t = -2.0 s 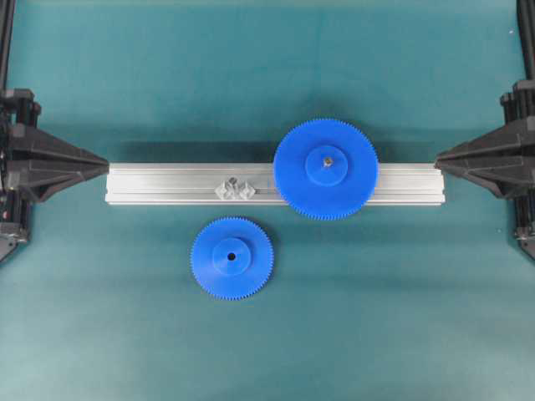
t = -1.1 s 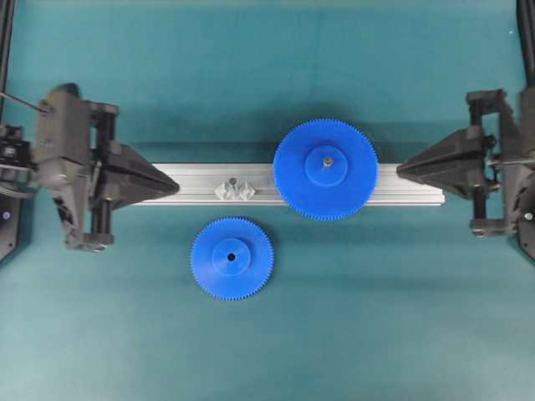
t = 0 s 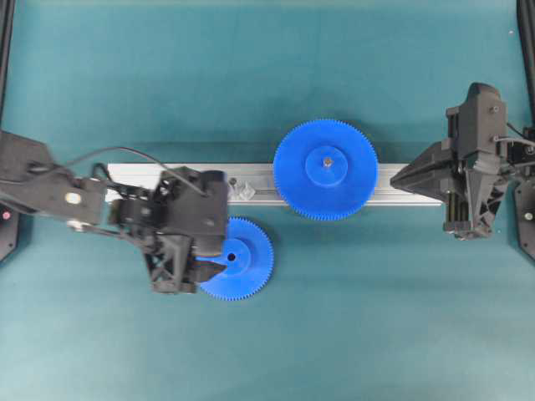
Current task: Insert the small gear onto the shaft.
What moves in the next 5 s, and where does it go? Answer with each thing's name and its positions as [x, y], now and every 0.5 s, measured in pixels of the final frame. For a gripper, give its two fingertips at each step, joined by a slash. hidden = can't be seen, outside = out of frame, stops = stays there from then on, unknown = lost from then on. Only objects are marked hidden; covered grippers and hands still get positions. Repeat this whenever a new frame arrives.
small blue gear: [232, 258] [232, 258] [232, 258] [232, 258] [232, 258] [232, 258] [235, 251] [232, 219] [232, 185] [237, 185] [234, 181]
robot's left gripper: [238, 221]/[233, 277] [247, 228]/[242, 282] [245, 229]/[241, 282] [240, 239]/[236, 291] [240, 239]/[237, 291] [239, 244]/[236, 285] [251, 239]/[248, 284] [241, 177]/[239, 224] [246, 165]/[244, 210] [241, 162]/[240, 205] [226, 159]/[226, 202]
robot's right gripper: [398, 181]/[398, 173] [397, 178]/[398, 170] [397, 177]/[398, 169] [398, 178]/[399, 170] [401, 176]/[401, 169] [406, 175]/[407, 167] [410, 174]/[410, 166] [417, 172]/[418, 165] [422, 172]/[422, 164] stops

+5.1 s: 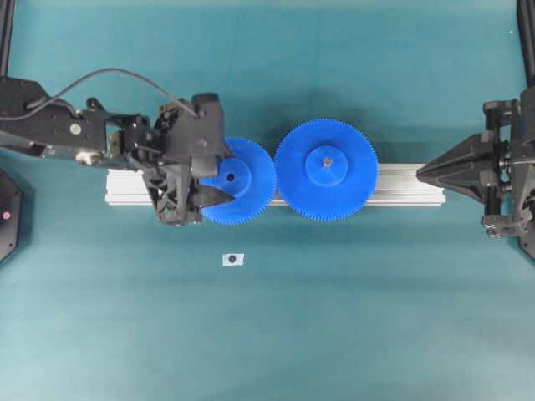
robot's left gripper: [225, 156]/[226, 199] [232, 150]/[233, 193] [237, 144]/[239, 198] [209, 151]/[211, 204] [202, 174]/[204, 225] [229, 213]/[229, 268] [207, 205]/[206, 262] [182, 192]/[178, 253] [134, 181]/[124, 244] [81, 172]/[63, 235] [88, 187]/[74, 244]
robot's right gripper: [424, 174]/[425, 166] [424, 174]/[425, 166] [424, 174]/[425, 166] [425, 174]/[426, 166] [427, 173]/[427, 165] [428, 173]/[429, 166] [438, 174]/[439, 166] [461, 171]/[461, 164] [472, 170]/[472, 162] [472, 171]/[472, 163] [466, 184]/[466, 176]

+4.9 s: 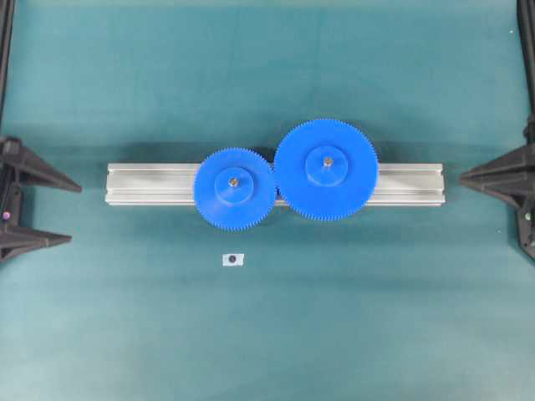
robot's left gripper: [89, 185]/[74, 243] [90, 193]/[77, 248] [90, 198]/[78, 250] stops

